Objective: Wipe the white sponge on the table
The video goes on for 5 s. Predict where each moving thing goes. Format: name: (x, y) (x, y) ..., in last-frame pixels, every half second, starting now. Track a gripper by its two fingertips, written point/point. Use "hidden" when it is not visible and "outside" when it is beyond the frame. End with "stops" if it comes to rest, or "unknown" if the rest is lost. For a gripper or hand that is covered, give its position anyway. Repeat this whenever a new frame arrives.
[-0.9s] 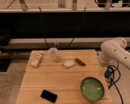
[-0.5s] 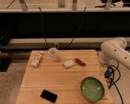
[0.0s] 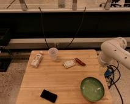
robot's right gripper: (100, 75)/(97, 61) (100, 75)/(97, 61) (96, 72)/(92, 58) (92, 70)/(88, 56) (87, 67)/(82, 55) (83, 66)/(78, 54) (80, 67)/(75, 56) (78, 67)/(72, 57) (77, 68)/(71, 58) (75, 69)/(69, 59) (73, 70)/(67, 60)

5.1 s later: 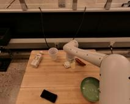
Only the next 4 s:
white sponge: (69, 64) (69, 64) (70, 66) (69, 66) (68, 67) (67, 67) (67, 68) stops
robot's right gripper: (73, 70)/(67, 61) (72, 70)/(66, 61) (70, 69)/(67, 65) (67, 68)/(67, 68) (67, 69)/(66, 68) (65, 70)/(65, 69) (65, 70)/(64, 70) stops

